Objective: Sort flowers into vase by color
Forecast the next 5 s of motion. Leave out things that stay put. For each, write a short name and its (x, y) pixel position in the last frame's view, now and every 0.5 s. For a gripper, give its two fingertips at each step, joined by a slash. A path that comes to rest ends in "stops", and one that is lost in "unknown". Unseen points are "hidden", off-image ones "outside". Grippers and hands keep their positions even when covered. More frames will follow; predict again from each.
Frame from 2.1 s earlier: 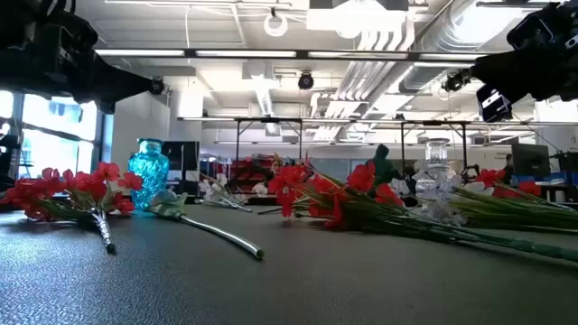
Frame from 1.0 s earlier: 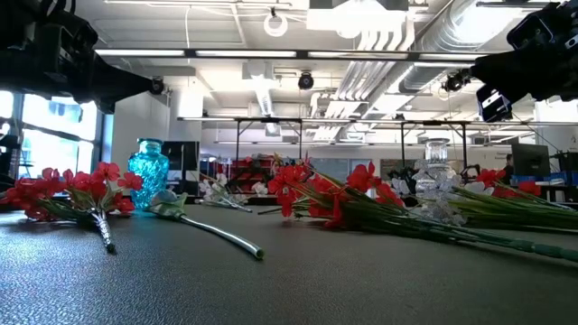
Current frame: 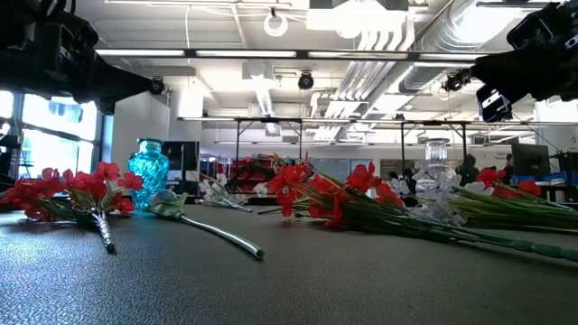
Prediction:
white flower bunch: (483, 206) (483, 206) (483, 206) (483, 206) (483, 206) (483, 206) (483, 206) (488, 204) (452, 90) (408, 47) (402, 40)
right gripper: (471, 69)/(472, 74) (463, 49)/(463, 57) (456, 29)/(454, 40) outside (454, 63)/(461, 70) (488, 130)/(494, 137) (530, 213)/(536, 221) (541, 230)/(546, 235) (461, 102)/(467, 108) (405, 57)/(410, 63) (392, 47)/(396, 52)

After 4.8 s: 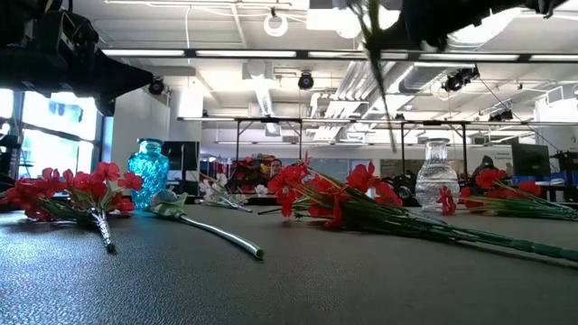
white flower bunch: (375, 36) (443, 47) (443, 53) (442, 61) (440, 79) (438, 88) (436, 91) (432, 94) (432, 91) stops
right gripper: (364, 42)/(367, 48) (435, 54)/(441, 58) (436, 61)/(441, 65) (435, 68)/(443, 72) (427, 72)/(447, 77) (420, 71)/(449, 78) (421, 60)/(450, 70) (427, 52)/(455, 58) (438, 34)/(455, 34) (446, 22)/(453, 18) outside

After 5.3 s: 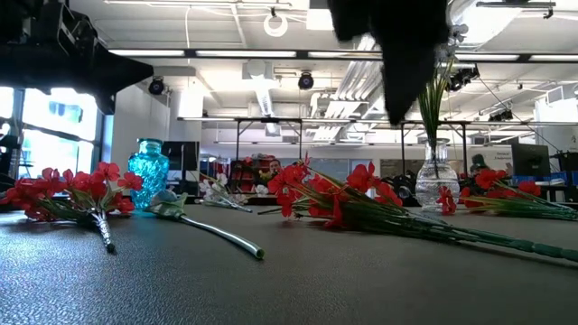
red flower bunch: (78, 200) (78, 200) (78, 200) (78, 200) (78, 200) (80, 200) (71, 199) (62, 198) (52, 198) (92, 140) (132, 82)
left gripper: (154, 68)/(152, 74) (162, 47)/(160, 52) (149, 105)/(144, 108) (67, 158)/(59, 162) (50, 209)/(13, 215) (126, 192)/(79, 215) (86, 197)/(53, 214) (45, 203)/(26, 212) (5, 208)/(0, 211) (60, 150)/(53, 155) (114, 93)/(107, 100)
right gripper: (393, 124)/(397, 122) (427, 168)/(433, 168) (349, 132)/(356, 113) (334, 125)/(340, 107) (343, 125)/(345, 108) (356, 131)/(353, 111) (356, 132)/(354, 112) (357, 132)/(354, 112) (358, 133)/(355, 113) (365, 152)/(361, 132) (372, 170)/(367, 151)

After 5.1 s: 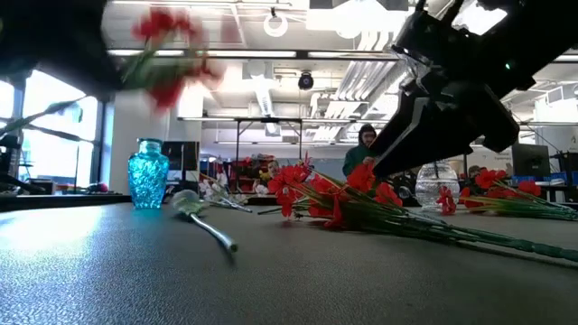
red flower bunch: (140, 70) (137, 41) (128, 30) (132, 25) (140, 16) (162, 14) (168, 15) (136, 22) (134, 40) (130, 49) (125, 60)
left gripper: (125, 81)/(117, 88) (133, 56)/(128, 63) (132, 54)/(129, 58) (137, 45)/(134, 50) (146, 31)/(144, 36) (167, 25)/(164, 30) (173, 27)/(170, 34) (144, 42)/(142, 48) (143, 62)/(142, 67) (144, 72)/(142, 77) (148, 79)/(145, 83)
right gripper: (374, 174)/(368, 154) (369, 166)/(363, 148) (356, 148)/(350, 132) (340, 118)/(335, 108) (330, 99)/(327, 92) stops

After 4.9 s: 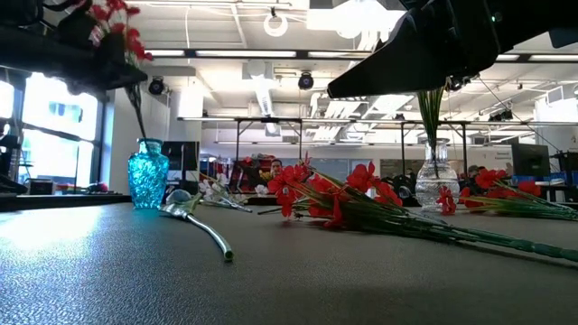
red flower bunch: (125, 58) (130, 63) (147, 74) (156, 86) (157, 94) (157, 100) (150, 92) stops
left gripper: (147, 75)/(144, 79) (150, 79)/(147, 84) (158, 88)/(144, 93) (157, 76)/(137, 86) (148, 43)/(130, 60) (152, 17)/(137, 36) (211, 18)/(206, 23) (230, 69)/(216, 80) (232, 87)/(216, 98) (230, 105)/(209, 125) (229, 139)/(199, 170)
right gripper: (331, 96)/(328, 89) (331, 96)/(328, 89) (331, 97)/(328, 91) (339, 100)/(336, 91) (351, 103)/(348, 90) (382, 108)/(381, 90) (490, 121)/(498, 90) (474, 167)/(466, 148) (437, 151)/(426, 142) (413, 137)/(401, 129) (390, 142)/(377, 134)

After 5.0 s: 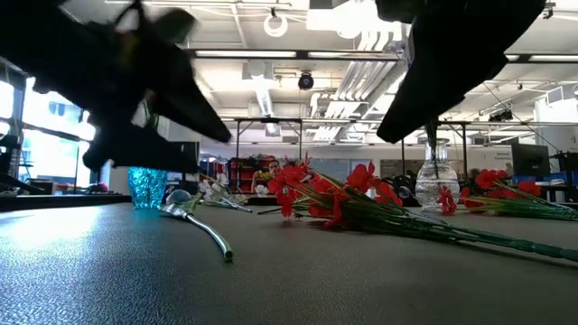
pale blue rose with long stem: (194, 219) (190, 217) (186, 215) (191, 191) (187, 79) (287, 52) (305, 54) (311, 56) (309, 56) hidden (499, 43)
left gripper: (229, 139)/(199, 170) (212, 176)/(186, 189) (194, 212)/(173, 208) (196, 190)/(189, 192) (238, 51)/(230, 55) outside outside outside outside (290, 46)/(279, 62) (270, 33)/(260, 51)
right gripper: (390, 142)/(377, 134) (416, 131)/(397, 123) (441, 121)/(417, 113) (454, 118)/(428, 111) (466, 136)/(442, 121) (409, 87)/(406, 81) (386, 29)/(383, 24) outside outside outside outside

